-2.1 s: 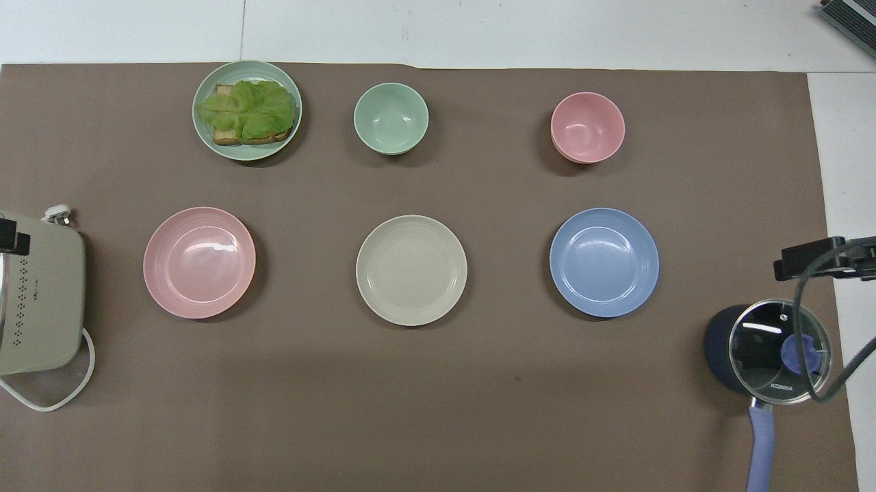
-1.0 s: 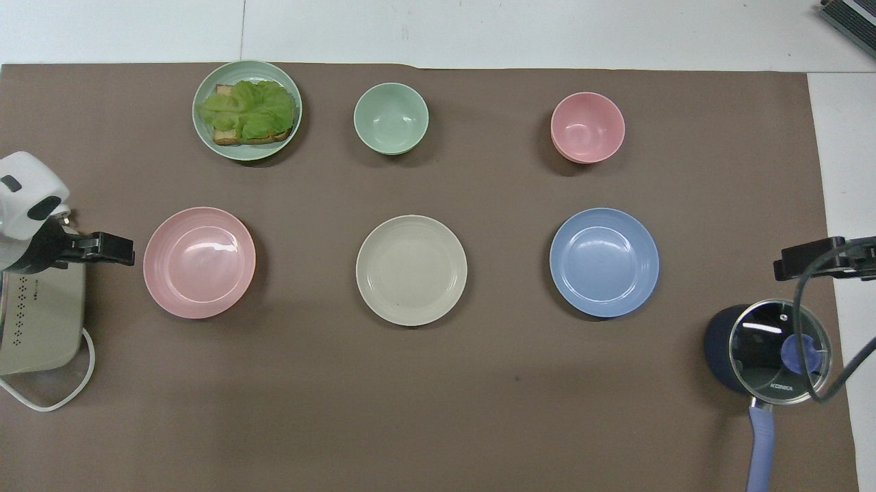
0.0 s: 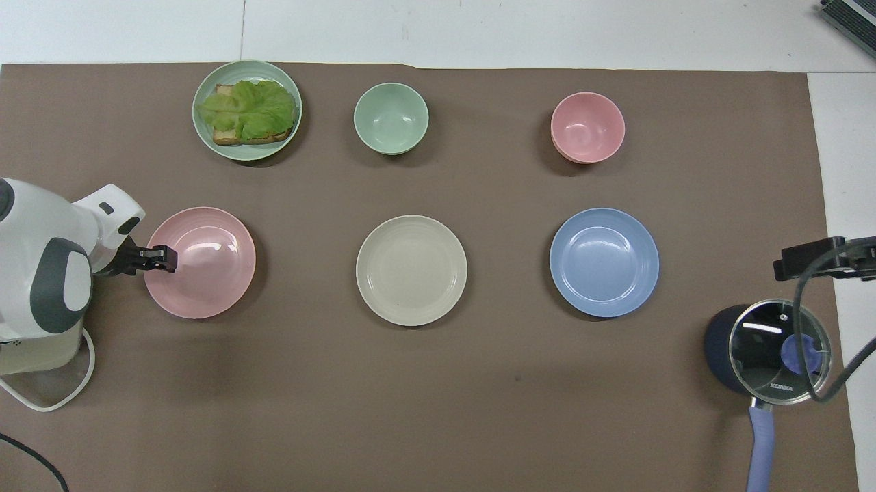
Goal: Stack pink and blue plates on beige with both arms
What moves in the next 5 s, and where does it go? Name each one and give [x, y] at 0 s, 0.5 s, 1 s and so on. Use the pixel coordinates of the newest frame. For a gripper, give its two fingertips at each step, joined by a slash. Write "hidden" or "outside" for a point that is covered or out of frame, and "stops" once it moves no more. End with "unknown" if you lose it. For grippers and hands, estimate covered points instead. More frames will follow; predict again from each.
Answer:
pink plate: [200, 262] [206, 266] [213, 271] [266, 271] [351, 271] [423, 271] [417, 271] stops
robot's left gripper: [168, 264]/[130, 267] [153, 271]/[148, 272] [149, 277]/[146, 277] [194, 269]/[192, 270] [293, 271]/[291, 272] [368, 277]/[366, 277] [364, 278]/[361, 278] [371, 276]/[353, 280] [330, 257]/[279, 268] [177, 240]/[109, 246] [87, 241]/[11, 246]

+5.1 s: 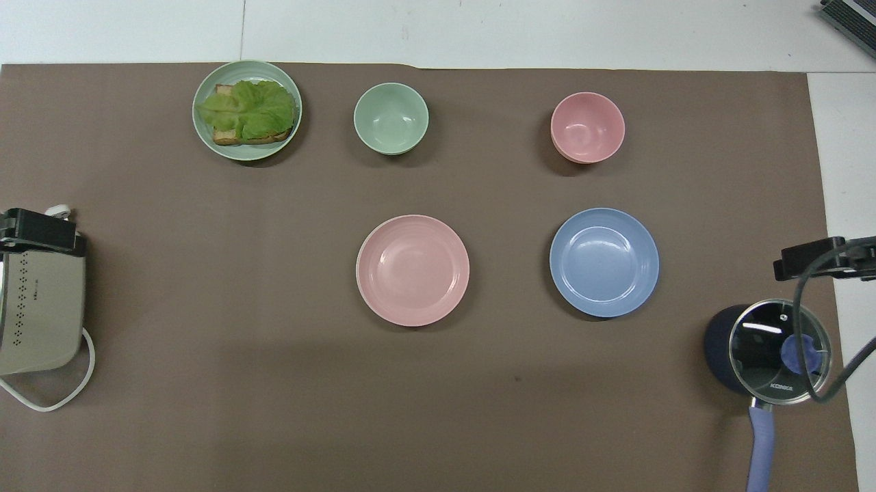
blue plate: [604, 262] [604, 262] [604, 262] [604, 262] [604, 262] [604, 262] [604, 262] [604, 265] [613, 258] [643, 245] [589, 241]
robot's right gripper: [863, 271]/[782, 270] [863, 271]/[782, 270] [863, 271]/[782, 270] outside/[803, 254] [784, 236]/[721, 234] [691, 248]/[642, 252] [680, 260]/[640, 265] [655, 263]/[651, 263] [658, 257]/[655, 257] [705, 239]/[703, 239] [708, 232]/[706, 232]

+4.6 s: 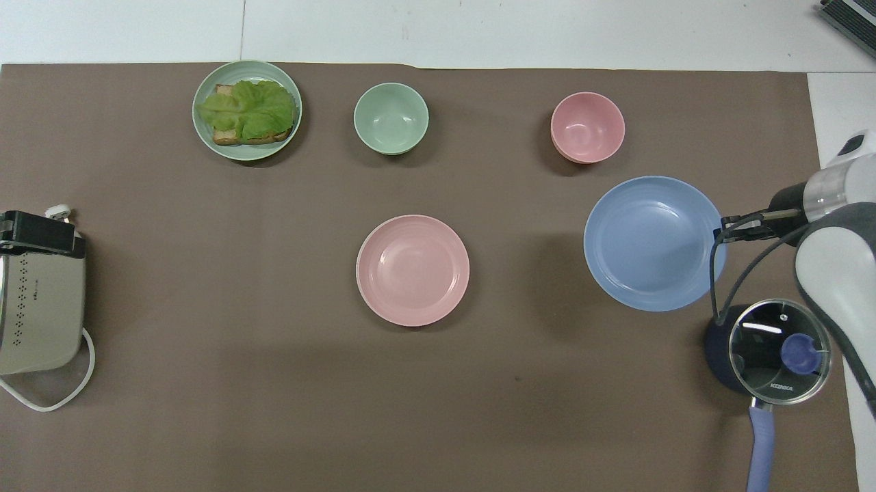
blue plate: [654, 243] [567, 240] [481, 239] [430, 247] [420, 257] [416, 263] [414, 267] stops
robot's right gripper: [719, 236]/[717, 236] [673, 235]/[671, 235] [531, 244]/[528, 243] [485, 253]/[483, 253] [477, 263]/[475, 262] [469, 267]/[467, 266] [480, 270]/[458, 267] [514, 241]/[463, 233] [619, 210]/[564, 203] [729, 206]/[665, 200] [830, 224]/[754, 220]

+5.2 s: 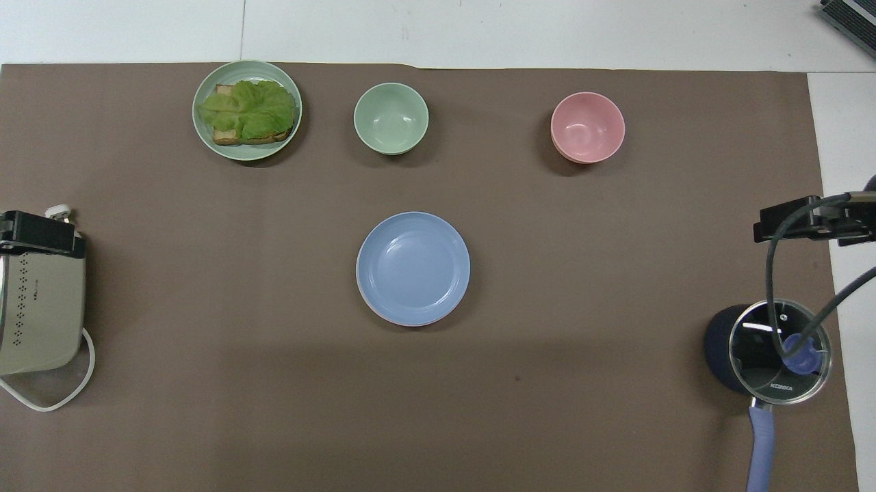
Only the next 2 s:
robot's right gripper: [840, 235]/[761, 232] [848, 245]/[770, 244] [848, 250]/[771, 251] [843, 255]/[766, 257] [842, 256]/[765, 257]

